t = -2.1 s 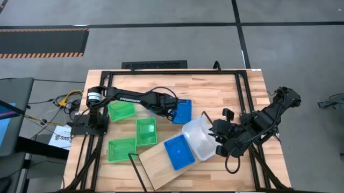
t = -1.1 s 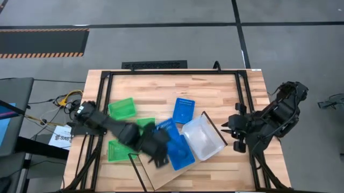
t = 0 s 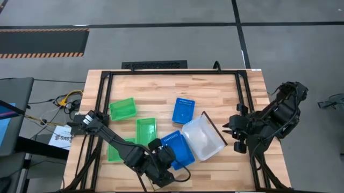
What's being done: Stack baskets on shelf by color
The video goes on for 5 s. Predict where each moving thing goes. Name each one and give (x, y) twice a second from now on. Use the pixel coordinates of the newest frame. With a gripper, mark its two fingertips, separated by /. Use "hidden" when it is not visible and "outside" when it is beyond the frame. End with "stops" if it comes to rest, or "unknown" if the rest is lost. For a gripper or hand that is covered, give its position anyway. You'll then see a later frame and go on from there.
robot's left gripper: (173, 160)/(173, 160) (175, 158)/(175, 158) (176, 156)/(177, 160) (159, 147)/(161, 149) (162, 129)/(162, 129) (166, 126)/(166, 126) (167, 126)/(167, 126) (164, 132)/(164, 132) (167, 139)/(167, 139) (173, 122)/(175, 123) (173, 111)/(174, 117)

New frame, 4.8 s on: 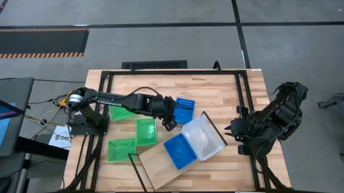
blue plastic basket: (183, 111) (183, 111) (183, 111) (183, 111) (183, 111) (179, 107) (175, 102) (169, 107) (171, 129) (174, 141) (176, 145)
robot's left gripper: (173, 112)/(175, 117) (176, 111)/(176, 116) (176, 112)/(176, 118) (176, 116)/(176, 124) (176, 117)/(175, 124) (175, 118)/(175, 119) (172, 114)/(172, 114) (168, 115)/(168, 115) (173, 148)/(173, 148) (175, 159)/(175, 159) (175, 158)/(175, 158)
robot's right gripper: (225, 133)/(225, 128) (222, 128)/(223, 124) (219, 123)/(220, 118) (219, 122)/(220, 118) stops

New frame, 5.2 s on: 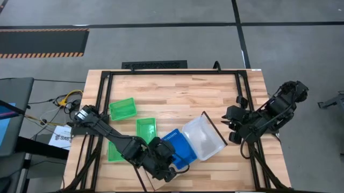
green plastic basket: (146, 131) (146, 131) (146, 131) (146, 131) (146, 131) (146, 131) (147, 132) (149, 131) (151, 131) (155, 148) (155, 156)
robot's left gripper: (175, 158)/(175, 158) (177, 158)/(177, 159) (177, 158)/(180, 163) (159, 127)/(162, 133) (146, 110)/(148, 115) (146, 113)/(146, 118) (146, 119)/(146, 123) (147, 119)/(147, 119) (145, 115)/(145, 115) (147, 139)/(147, 139) (147, 151)/(147, 151)
robot's right gripper: (221, 121)/(222, 117) (221, 121)/(222, 117) (221, 121)/(222, 117) (221, 120)/(222, 116) (219, 116)/(220, 112) (217, 111)/(218, 107) stops

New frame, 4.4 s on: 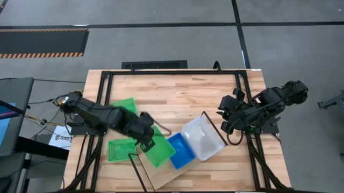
green plastic basket: (155, 147) (155, 154) (154, 162) (155, 166) (158, 168) stops
robot's left gripper: (147, 134)/(147, 134) (148, 151)/(148, 151) (146, 153)/(146, 153) (149, 153)/(149, 154) (150, 155)/(152, 158) (152, 155)/(154, 159) (132, 122)/(135, 126) (123, 111)/(126, 115) (126, 113)/(128, 116) (133, 107)/(136, 110) (132, 98)/(134, 102)

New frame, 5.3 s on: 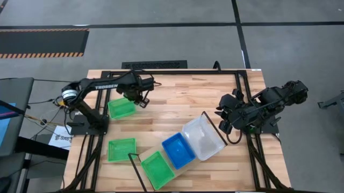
green plastic basket: (121, 108) (121, 108) (122, 106) (125, 104) (139, 106) (144, 129) (149, 151) (152, 164) stops
robot's left gripper: (132, 99)/(136, 101) (133, 102)/(137, 103) (131, 103)/(136, 103) (135, 103)/(135, 103) (148, 105)/(148, 105) (162, 148)/(162, 148) (166, 169)/(166, 169) (160, 171)/(160, 171) stops

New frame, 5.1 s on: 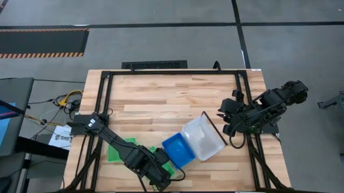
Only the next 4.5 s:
robot's left gripper: (159, 172)/(159, 173) (160, 171)/(161, 172) (159, 171)/(160, 174) (152, 156)/(154, 159) (156, 132)/(158, 136) (131, 113)/(133, 116) (121, 131)/(122, 133) (121, 137)/(122, 139) (122, 138)/(123, 141) (125, 140)/(125, 143)

